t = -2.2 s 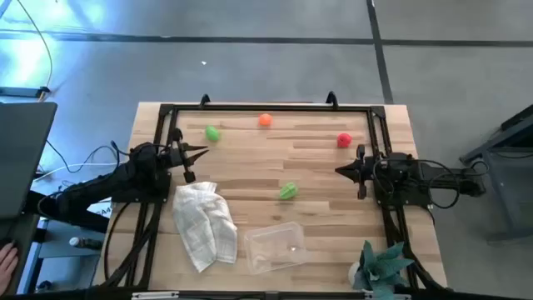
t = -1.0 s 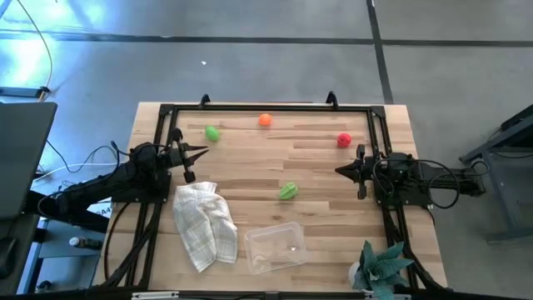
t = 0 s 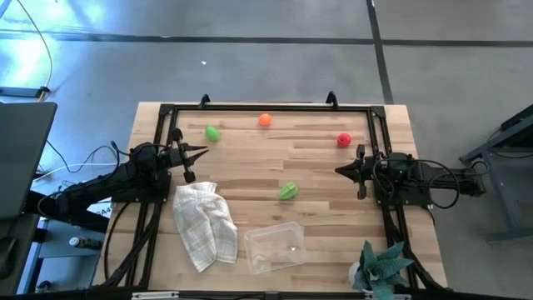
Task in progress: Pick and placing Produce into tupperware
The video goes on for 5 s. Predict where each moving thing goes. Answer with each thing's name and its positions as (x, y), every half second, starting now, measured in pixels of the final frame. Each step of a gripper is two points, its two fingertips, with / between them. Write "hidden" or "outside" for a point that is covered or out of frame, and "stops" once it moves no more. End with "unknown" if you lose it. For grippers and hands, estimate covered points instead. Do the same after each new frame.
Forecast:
robot's left gripper: (208, 149)/(209, 151) (208, 149)/(209, 151) (206, 146)/(207, 148) (203, 144)/(204, 145) (176, 147)/(176, 149) (179, 145)/(179, 147) (193, 146)/(193, 149) stops
robot's right gripper: (334, 171)/(334, 171) (334, 171)/(334, 171) (334, 171)/(334, 171) (342, 160)/(342, 160) (358, 148)/(358, 148) (380, 141)/(380, 141) (382, 126)/(382, 126) (366, 126)/(366, 126) (359, 129)/(359, 129) (367, 114)/(367, 114) (349, 110)/(350, 110)

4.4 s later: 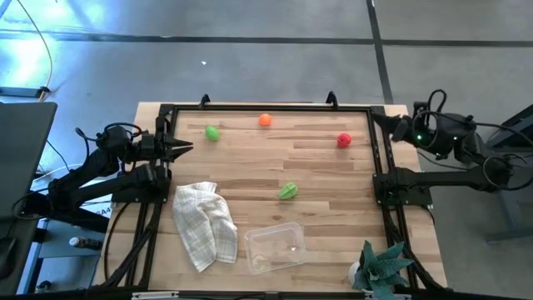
robot's right gripper: (368, 115)/(368, 115) (353, 110)/(354, 110) (338, 119)/(341, 119) (335, 131)/(338, 131) (346, 135)/(349, 135) (346, 135)/(352, 134) (341, 140)/(347, 138) (338, 141)/(349, 140) (337, 139)/(349, 141) (337, 146)/(347, 149) (338, 145)/(348, 148)

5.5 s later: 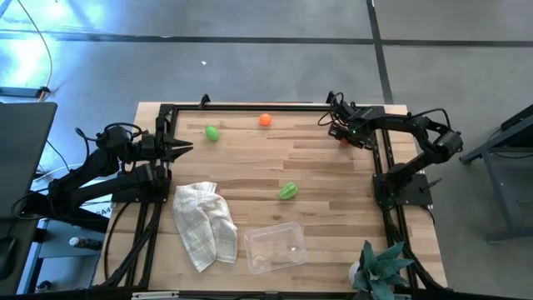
red toy apple: (344, 138) (346, 137) (346, 135) (348, 133) hidden hidden hidden hidden (354, 132) stops
robot's right gripper: (340, 139)/(350, 144) (342, 141)/(353, 144) (343, 138)/(356, 142) (345, 134)/(357, 139) (347, 132)/(359, 138) (344, 137)/(356, 141) (345, 137)/(356, 142) (349, 132)/(359, 137) (351, 131)/(361, 137) (347, 132)/(358, 136) (354, 118)/(365, 123)

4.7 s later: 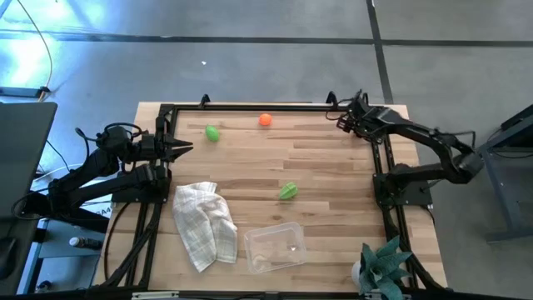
potted succulent plant: (381, 268) (381, 268) (381, 268) (379, 267) (378, 265) (377, 265) (377, 264) (377, 262) (378, 261) (378, 259) (379, 256)
robot's right gripper: (347, 128)/(358, 133) (362, 111)/(375, 114) (363, 124)/(376, 125) (363, 132)/(376, 133) (355, 130)/(369, 132) (355, 132)/(369, 135) (347, 128)/(360, 134) (346, 128)/(359, 133) (352, 127)/(364, 133) stops

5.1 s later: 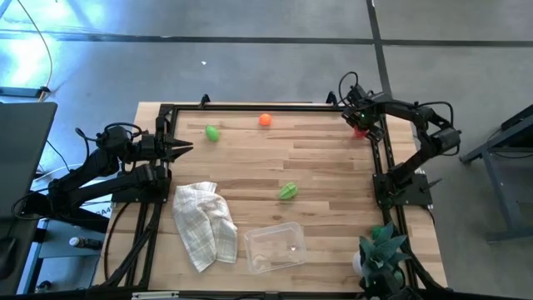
red toy apple: (361, 131) (363, 132) (365, 132) (358, 133) (349, 136) (335, 146) (329, 150) (318, 159) (308, 168) (296, 177) (287, 193)
potted succulent plant: (380, 256) (380, 256) (381, 256) (380, 260) (379, 266) (378, 275) stops
striped toy watermelon: (378, 233) (364, 231) (360, 225) stops
robot's right gripper: (353, 128)/(364, 136) (355, 130)/(366, 137) (357, 131)/(366, 137) (355, 132)/(364, 138) (342, 139)/(352, 141) (331, 152)/(341, 150) (323, 155)/(333, 151) (315, 156)/(323, 151) (308, 174)/(315, 167) (297, 188)/(303, 179) (284, 201)/(287, 189)

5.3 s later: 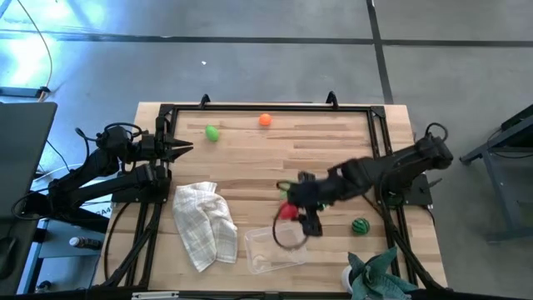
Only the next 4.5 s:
red toy apple: (288, 211) (278, 245) (278, 245) (277, 244) (274, 242) (269, 239) stops
clear plastic tupperware: (275, 247) (275, 247) (276, 248) (277, 248) (277, 247) (275, 242) (276, 239) stops
robot's right gripper: (292, 223)/(291, 208) (286, 252)/(282, 239) (283, 251)/(280, 238) (284, 251)/(281, 238) (281, 247)/(279, 234) (276, 242)/(275, 228) (285, 242)/(283, 228) (293, 252)/(289, 240) (285, 275)/(280, 265) (298, 290)/(290, 283)

